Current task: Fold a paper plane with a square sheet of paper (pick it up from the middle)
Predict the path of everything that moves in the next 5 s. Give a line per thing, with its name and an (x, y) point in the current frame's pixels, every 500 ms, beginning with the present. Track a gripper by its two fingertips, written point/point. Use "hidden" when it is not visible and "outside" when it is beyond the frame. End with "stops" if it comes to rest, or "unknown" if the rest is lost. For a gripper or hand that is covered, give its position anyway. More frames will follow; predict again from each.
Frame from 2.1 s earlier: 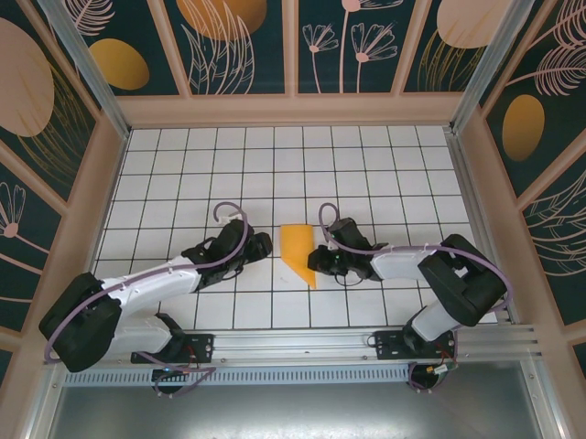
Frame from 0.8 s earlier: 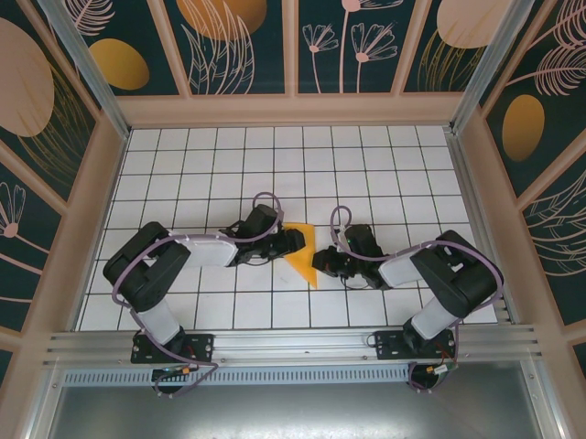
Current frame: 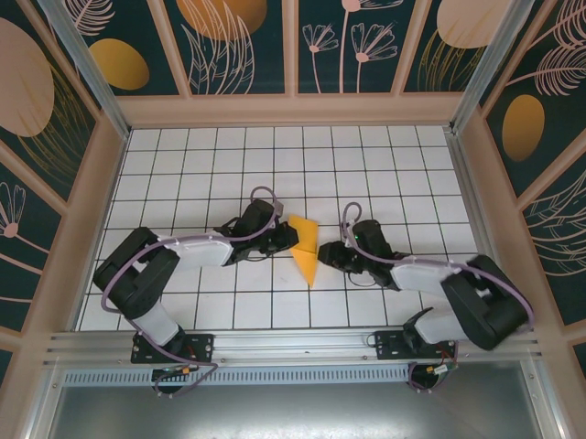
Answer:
robot's left gripper: (296, 239)/(298, 239) (293, 238)/(294, 237) (293, 238)/(295, 237) (293, 238)/(295, 237) (283, 237)/(293, 231) (264, 234)/(283, 223) (281, 237)/(296, 229) (287, 237)/(294, 234) (288, 239)/(291, 237) (288, 239)/(290, 238) (276, 231)/(288, 226)
robot's right gripper: (317, 254)/(324, 257) (301, 264)/(316, 257) (297, 266)/(310, 258) (303, 261)/(309, 258) (308, 257)/(308, 257) (304, 259)/(304, 258) (306, 262)/(306, 262) stops

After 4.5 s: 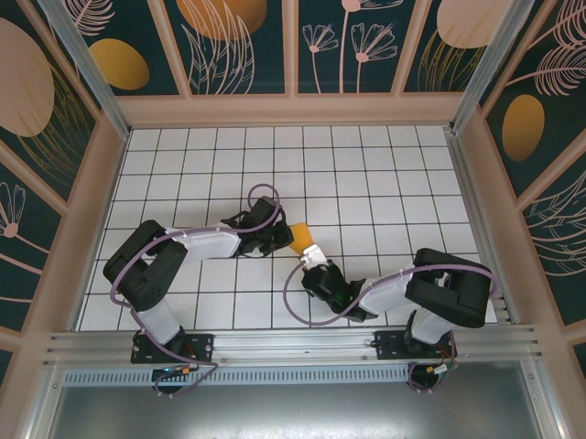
robot's left gripper: (288, 239)/(290, 238) (276, 231)/(287, 225) (264, 231)/(277, 225) (276, 233)/(287, 228) (290, 237)/(300, 233) (299, 243)/(308, 239) (301, 243)/(311, 239) (301, 246)/(311, 242) stops

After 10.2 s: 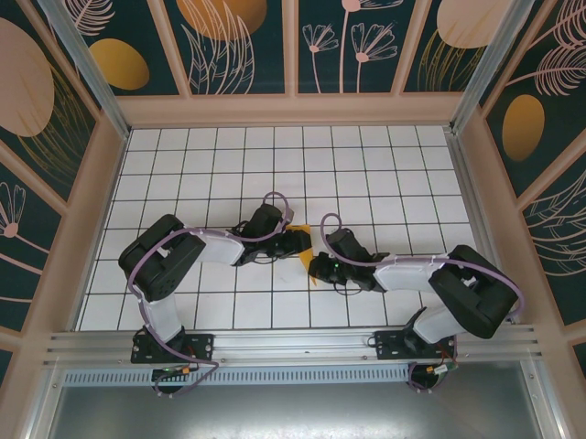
robot's right gripper: (310, 270)/(311, 270) (310, 269)/(316, 271) (313, 273)/(317, 274) (314, 274)/(317, 275) (308, 257)/(309, 257) (309, 273)/(309, 273) (313, 280)/(314, 281) (311, 280)/(313, 281) (304, 266)/(306, 268) stops

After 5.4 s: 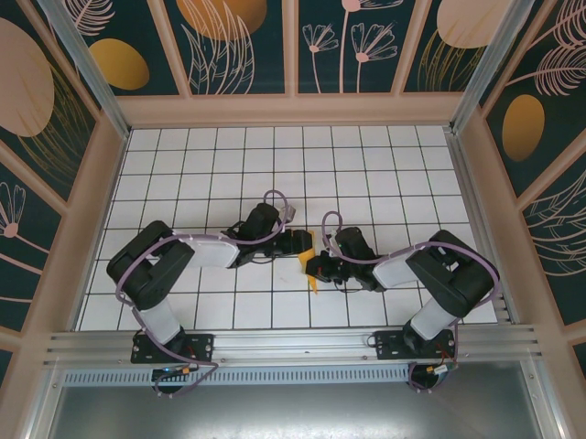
robot's left gripper: (302, 245)/(313, 243) (300, 243)/(312, 241) (295, 238)/(307, 235) (279, 223)/(291, 220) (298, 229)/(304, 227) (302, 242)/(309, 240) stops
robot's right gripper: (304, 271)/(305, 271) (304, 271)/(304, 271) (304, 271)/(305, 271) (304, 271)/(304, 271) (299, 268)/(299, 268) (298, 267)/(298, 267) (304, 278)/(304, 278) (307, 287)/(307, 287) (310, 283)/(310, 283) (302, 271)/(303, 271) (311, 282)/(311, 282)

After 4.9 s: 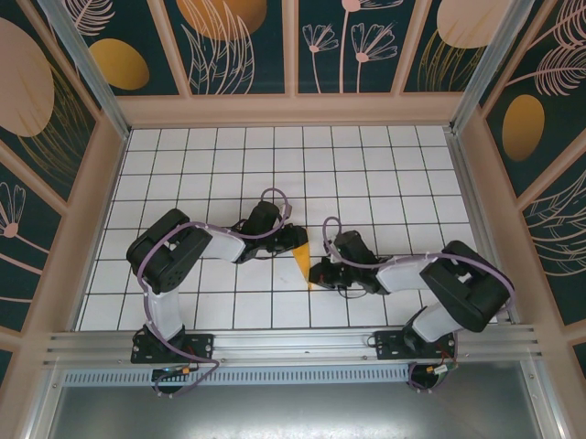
robot's left gripper: (302, 240)/(307, 238) (302, 240)/(307, 238) (302, 240)/(307, 238) (302, 240)/(308, 238) (302, 240)/(309, 238) (295, 234)/(304, 232) (288, 236)/(297, 234) (289, 235)/(298, 234) (288, 234)/(296, 232) (273, 221)/(282, 217) (281, 216)/(288, 214)
robot's right gripper: (308, 278)/(308, 278) (302, 267)/(302, 267) (304, 275)/(304, 275) (308, 272)/(308, 272) (302, 268)/(302, 268) stops

